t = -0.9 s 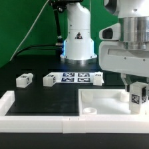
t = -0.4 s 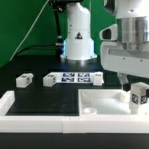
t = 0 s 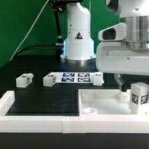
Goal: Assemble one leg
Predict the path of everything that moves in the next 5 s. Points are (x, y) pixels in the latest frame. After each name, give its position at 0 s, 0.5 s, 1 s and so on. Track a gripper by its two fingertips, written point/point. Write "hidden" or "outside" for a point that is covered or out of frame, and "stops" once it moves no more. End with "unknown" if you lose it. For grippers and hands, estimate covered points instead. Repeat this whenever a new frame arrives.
gripper: (127, 92)/outside (128, 94)/outside (135, 93)/(147, 92) (133, 92)/(147, 93) (131, 92)/(143, 94) (129, 91)/(144, 95) (125, 92)/outside (127, 94)/outside (130, 95)/outside (134, 94)/(145, 92) (133, 92)/(146, 94)

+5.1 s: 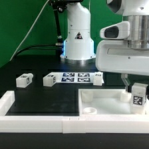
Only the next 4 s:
white square table leg with markers: (139, 100) (139, 100) (139, 100) (139, 100) (139, 100) (140, 100) (135, 99) (129, 99) (125, 98)
white square tabletop: (114, 105) (114, 105) (114, 105) (114, 105) (114, 105) (114, 105) (110, 104) (105, 104) (103, 104)
gripper: (133, 92)/(146, 94) (133, 91)/(143, 95) (129, 90)/outside (125, 92)/outside (127, 93)/outside (135, 93)/(147, 93) (132, 92)/(146, 94) (119, 90)/(131, 94) (113, 88)/(132, 95)

